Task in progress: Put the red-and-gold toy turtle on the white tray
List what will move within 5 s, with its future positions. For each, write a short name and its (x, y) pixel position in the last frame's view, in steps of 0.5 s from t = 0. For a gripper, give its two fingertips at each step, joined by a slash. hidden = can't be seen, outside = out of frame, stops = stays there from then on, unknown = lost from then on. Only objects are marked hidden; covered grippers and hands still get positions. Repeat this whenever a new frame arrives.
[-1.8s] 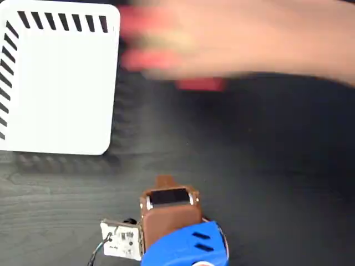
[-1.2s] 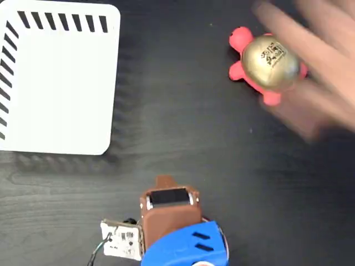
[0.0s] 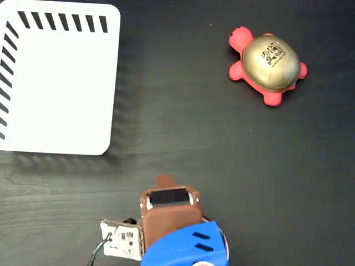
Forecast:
robot gripper: (165, 176)/(165, 180) (165, 176)/(165, 180) (165, 176)/(165, 180) (165, 176)/(165, 180) (165, 176)/(165, 180) (165, 176)/(165, 179) (167, 170)/(167, 173) (169, 163)/(169, 167) (196, 127)/(195, 131) (241, 97)/(239, 104) (258, 77)/(252, 100)

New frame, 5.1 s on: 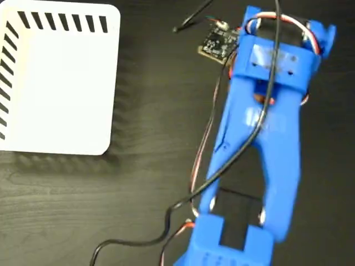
red-and-gold toy turtle: (268, 65) (268, 65) (268, 65) (269, 65) (270, 64) (270, 63) (275, 59) (180, 7) (59, 47) (52, 57) (61, 60)
robot gripper: (260, 74)/(253, 100) (269, 55)/(258, 93) (277, 47)/(262, 91) (277, 43)/(261, 90) (274, 43)/(261, 85) (275, 43)/(262, 82) (280, 38)/(267, 78) (183, 3)/(179, 29) (55, 27)/(63, 68) (47, 34)/(55, 78) (57, 38)/(64, 82)

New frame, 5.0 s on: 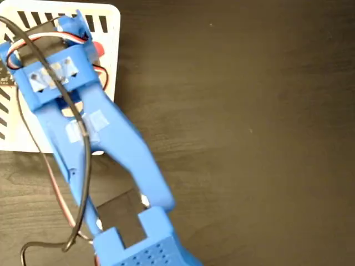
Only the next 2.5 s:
red-and-gold toy turtle: (61, 60) (67, 64) stops
robot gripper: (57, 38)/(64, 82) (53, 41)/(63, 93) (43, 46)/(57, 100) (65, 81)/(74, 109) (117, 127)/(120, 137) (161, 158)/(162, 164)

